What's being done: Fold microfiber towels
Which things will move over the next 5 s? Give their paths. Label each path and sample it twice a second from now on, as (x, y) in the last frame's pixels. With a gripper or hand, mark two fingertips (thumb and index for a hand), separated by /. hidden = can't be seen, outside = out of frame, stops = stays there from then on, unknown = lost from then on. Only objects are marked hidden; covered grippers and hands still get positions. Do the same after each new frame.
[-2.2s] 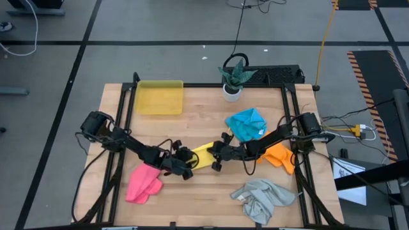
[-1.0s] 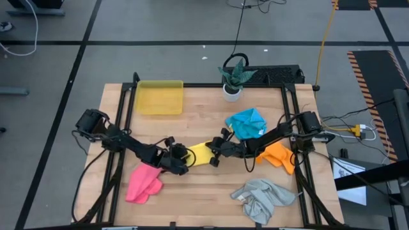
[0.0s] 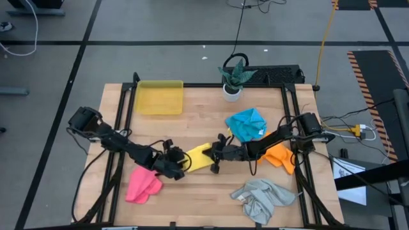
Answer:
robot's left gripper: (185, 153)/(188, 160) (181, 150)/(184, 156) (182, 154)/(185, 161) (182, 154)/(184, 161) (186, 153)/(189, 159) (182, 155)/(184, 161) (183, 156)/(185, 163) (184, 161)/(185, 167) (183, 163)/(184, 170) (185, 164)/(186, 172) (191, 172)/(191, 180)
robot's right gripper: (202, 153)/(202, 152) (206, 155)/(206, 155) (202, 152)/(202, 151) (201, 145)/(202, 144) (202, 152)/(202, 152) (204, 156)/(205, 155) (205, 163)/(205, 162) (208, 159)/(208, 159) (208, 160)/(208, 159) (208, 154)/(208, 153) (208, 157)/(208, 156)

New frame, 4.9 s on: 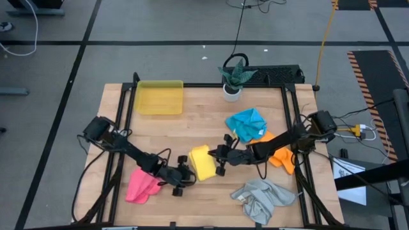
yellow plastic tray: (159, 98) (159, 98) (159, 98) (159, 98) (159, 98) (159, 98) (163, 101) (180, 115) (190, 123) stops
robot's left gripper: (194, 175)/(193, 182) (193, 154)/(195, 161) (192, 150)/(194, 157) (187, 139)/(191, 145) (170, 106)/(174, 111) (174, 98)/(174, 98) (185, 109)/(185, 109) (199, 137)/(199, 138) (199, 145)/(199, 146) (188, 156)/(188, 157) (183, 160)/(183, 160)
robot's right gripper: (208, 153)/(208, 153) (202, 169)/(202, 169) (205, 177)/(205, 176) (204, 173)/(204, 172) (203, 172)/(203, 172) (203, 172)/(203, 172) (203, 172)/(203, 172) (205, 177)/(205, 176) (207, 182)/(207, 180) (206, 184)/(204, 176) (208, 178)/(206, 174)

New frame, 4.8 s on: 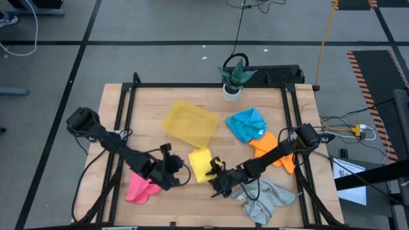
yellow microfiber towel: (201, 165) (201, 165) (195, 159) (202, 128) (204, 118) (202, 119) (204, 122) (203, 125) (202, 128) stops
robot's left gripper: (184, 160)/(184, 161) (180, 159)/(180, 160) (176, 164)/(176, 164) (176, 160)/(176, 160) (174, 152)/(174, 153) stops
robot's right gripper: (208, 180)/(206, 174) (206, 179)/(206, 178) (202, 172)/(202, 172) (204, 124)/(204, 124) (202, 116)/(202, 116) (198, 122)/(198, 122) (201, 128)/(201, 128) (198, 135)/(200, 132) (198, 131)/(200, 127) (198, 133)/(198, 133) (197, 130)/(198, 128)

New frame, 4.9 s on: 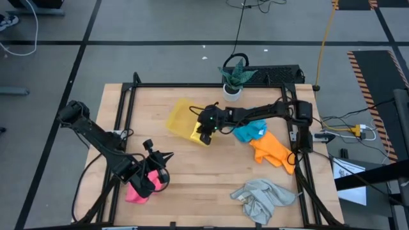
yellow microfiber towel: (201, 130) (205, 130) (208, 129) (208, 128) (213, 123) (210, 121) (208, 120) (205, 117) (201, 112) (197, 110) (196, 107)
yellow plastic tray: (193, 121) (196, 122) (197, 121) (198, 120) (200, 117) (198, 116) (195, 115) (192, 112) (189, 105) (185, 104) (182, 102)
robot's left gripper: (173, 152)/(174, 154) (173, 152)/(174, 154) (173, 152)/(174, 154) (173, 152)/(174, 153) (173, 152)/(174, 153) (176, 143)/(176, 144) (181, 135)/(182, 136) (172, 127)/(173, 128) (172, 119)/(173, 120) (182, 128)/(183, 129) (190, 119)/(191, 120)
robot's right gripper: (197, 131)/(197, 129) (209, 125)/(210, 123) (210, 118)/(210, 118) (207, 129)/(208, 129) (212, 122)/(212, 122) (229, 135)/(229, 135) (226, 125)/(226, 125) (213, 117)/(213, 117) (214, 104)/(214, 104) (208, 100)/(208, 100) (206, 101)/(206, 101)

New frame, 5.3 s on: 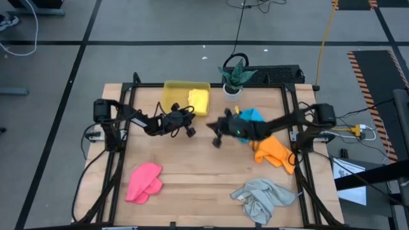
pink microfiber towel: (144, 183) (144, 183) (144, 183) (149, 182) (157, 181) (157, 181) (170, 179) (184, 173) (194, 163) (195, 159) (194, 156)
robot's left gripper: (195, 115)/(195, 116) (193, 135)/(194, 136) (158, 167)/(158, 168) (151, 173)/(151, 174) (178, 168)/(178, 168) (155, 177)/(155, 179) (164, 178)/(162, 185) (195, 167)/(195, 169) (199, 158)/(199, 161) (193, 152)/(193, 155) (192, 150)/(192, 153)
robot's right gripper: (207, 124)/(207, 124) (217, 155)/(217, 155) (214, 157)/(214, 157) (214, 156)/(214, 156) (214, 154)/(214, 154) (215, 155)/(215, 155) (214, 155)/(214, 155) (215, 163)/(215, 163) (216, 166)/(216, 166) (216, 173)/(215, 168) (207, 166)/(205, 162)

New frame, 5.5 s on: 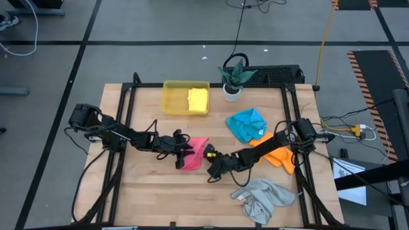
pink microfiber towel: (193, 154) (195, 158) (196, 161) (198, 165) (201, 169) (203, 172) (204, 171) (202, 170) (196, 175) (197, 187) (198, 175)
green board: hidden hidden hidden hidden hidden (28, 195) (33, 195) (43, 191) (68, 182) hidden hidden
human hand: outside outside outside outside outside outside outside outside (59, 206)/(62, 215) (85, 197)/(90, 204) (91, 188)/(97, 195)
robot's left gripper: (194, 149)/(195, 153) (192, 144)/(192, 148) (195, 148)/(192, 162) (199, 156)/(196, 170) (200, 162)/(197, 172) (204, 157)/(203, 162) (194, 152)/(194, 153) (181, 169)/(181, 169) (176, 167)/(176, 167) (170, 193)/(170, 193) (177, 147)/(177, 148)
robot's right gripper: (204, 157)/(204, 156) (206, 172)/(206, 172) (206, 161)/(206, 161) (211, 169)/(211, 169) (212, 168)/(212, 168) (213, 169)/(213, 169) (219, 164)/(219, 164) (222, 162)/(222, 162) (218, 165)/(218, 165) (228, 183)/(228, 183) (223, 143)/(223, 143)

